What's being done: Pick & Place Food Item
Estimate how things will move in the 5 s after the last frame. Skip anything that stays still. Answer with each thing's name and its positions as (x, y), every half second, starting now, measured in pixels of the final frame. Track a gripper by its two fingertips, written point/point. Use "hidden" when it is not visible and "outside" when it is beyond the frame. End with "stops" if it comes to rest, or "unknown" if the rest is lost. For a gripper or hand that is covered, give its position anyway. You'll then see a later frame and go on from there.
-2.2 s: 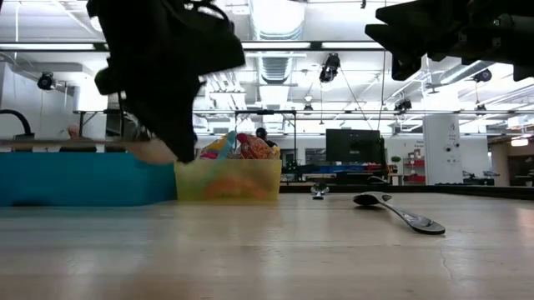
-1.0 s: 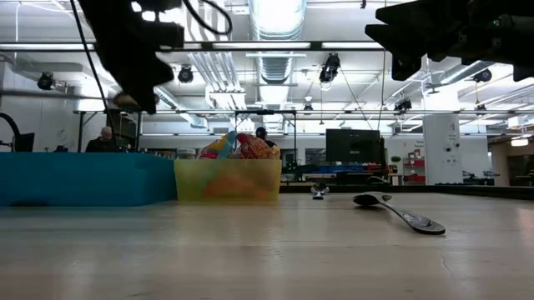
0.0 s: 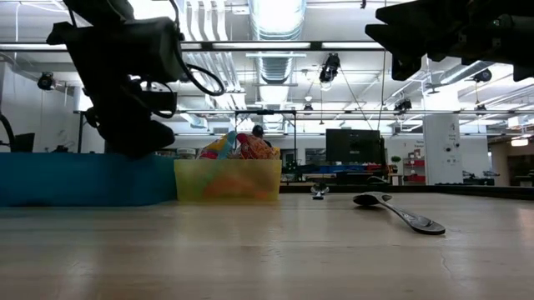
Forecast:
robot's left gripper: (144, 170)/(146, 171) (144, 164)/(146, 166) (140, 161)/(149, 169) (149, 145)/(164, 150) (159, 132)/(185, 123) (196, 117)/(218, 100) (235, 76)/(244, 66) stops

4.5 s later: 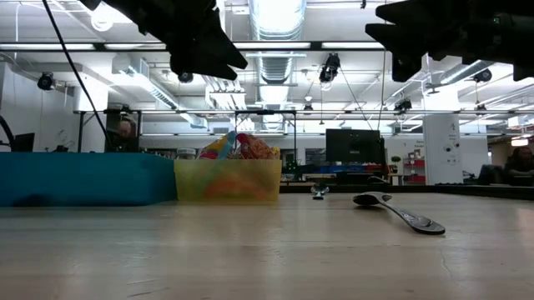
metal spoon: (399, 213) (399, 213) (399, 213) (399, 213) (399, 213) (403, 213) (413, 213) (368, 185) (308, 149) (260, 133) (223, 141)
robot's right gripper: (374, 15)/(365, 29) (369, 16)/(362, 35) (348, 72)/(355, 90) (372, 130)/(391, 142) (373, 178)/(395, 186) (370, 204)/(393, 210) (376, 206)/(389, 209) (368, 202)/(369, 203) (300, 144)/(301, 145) (250, 98)/(251, 99) (220, 111)/(221, 112)

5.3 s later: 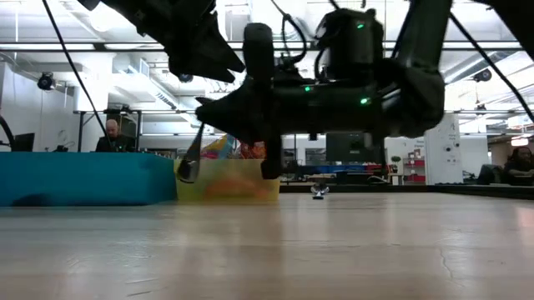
metal spoon: (194, 143) (195, 170) (201, 194) (224, 201) (221, 205) stops
robot's right gripper: (200, 110)/(201, 112) (179, 143)/(179, 145) (187, 176)/(188, 177) (201, 192)/(202, 192) (199, 191)/(205, 195) (193, 184)/(208, 194) (211, 144)/(226, 154) (257, 115)/(270, 125) (320, 60)/(326, 74) (367, 50)/(369, 63) (381, 49)/(381, 61)

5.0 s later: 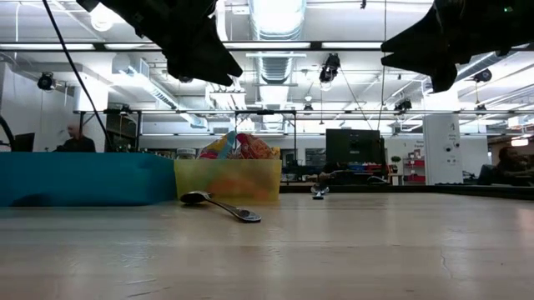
robot's left gripper: (231, 83)/(239, 74) (231, 83)/(239, 74) (229, 86)/(242, 70) (202, 103)/(224, 82) (193, 114)/(222, 93) (201, 118)/(238, 103) (196, 137)/(237, 124) (198, 137)/(239, 124) (204, 148)/(243, 135) (197, 173)/(237, 164) (190, 203)/(232, 196)

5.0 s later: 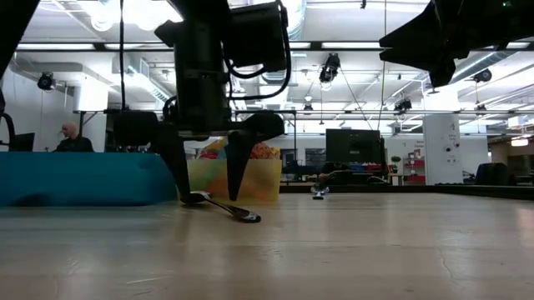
metal spoon: (220, 207) (214, 207) (209, 208) (209, 208) (216, 190) (225, 138) (184, 122) (140, 112) (101, 134) (90, 154) hidden
robot's left gripper: (190, 203)/(232, 196) (183, 210)/(222, 205) (191, 210)/(206, 208) (201, 208)/(202, 208) (218, 192)/(219, 192) (220, 129)/(221, 129) (177, 84)/(178, 84) (137, 97)/(137, 97) (100, 130)/(100, 130) (82, 148)/(82, 148) (85, 175)/(86, 175)

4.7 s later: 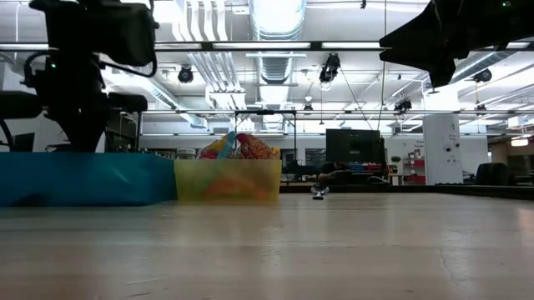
robot's left gripper: (85, 158)/(85, 158) (84, 175)/(90, 174) (74, 177)/(106, 172) (99, 158)/(129, 152) (203, 98)/(219, 92) (242, 64)/(250, 56) (233, 12)/(229, 0) (219, 44)/(214, 32) (218, 47)/(214, 32) (217, 52)/(213, 38) (216, 53)/(212, 39)

